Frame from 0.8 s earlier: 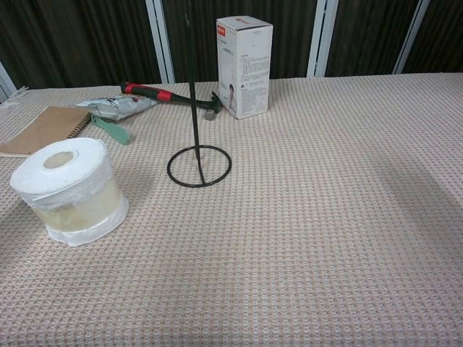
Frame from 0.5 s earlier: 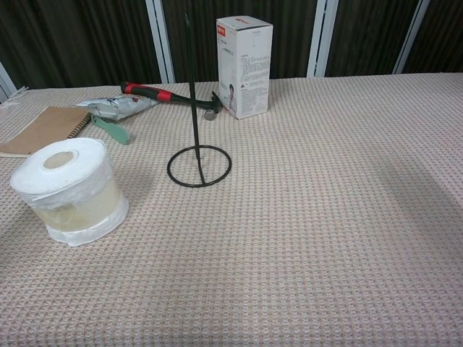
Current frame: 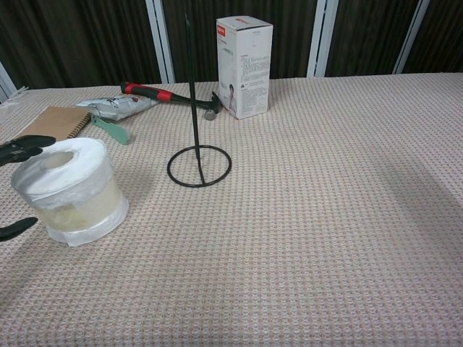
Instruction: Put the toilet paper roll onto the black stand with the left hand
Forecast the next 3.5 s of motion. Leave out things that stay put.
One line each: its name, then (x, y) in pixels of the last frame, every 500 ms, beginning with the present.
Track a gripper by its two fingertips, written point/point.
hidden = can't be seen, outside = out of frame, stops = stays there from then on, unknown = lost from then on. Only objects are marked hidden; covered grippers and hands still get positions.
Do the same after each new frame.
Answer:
white toilet paper roll: (71, 191) (72, 190) (68, 149) (101, 50) (147, 0) (183, 0) (185, 9) (192, 116)
left gripper: (56, 140)/(38, 219) (71, 139)/(60, 208) (57, 101)/(53, 156) outside outside outside (177, 0)/(178, 0) (176, 0)/(173, 0)

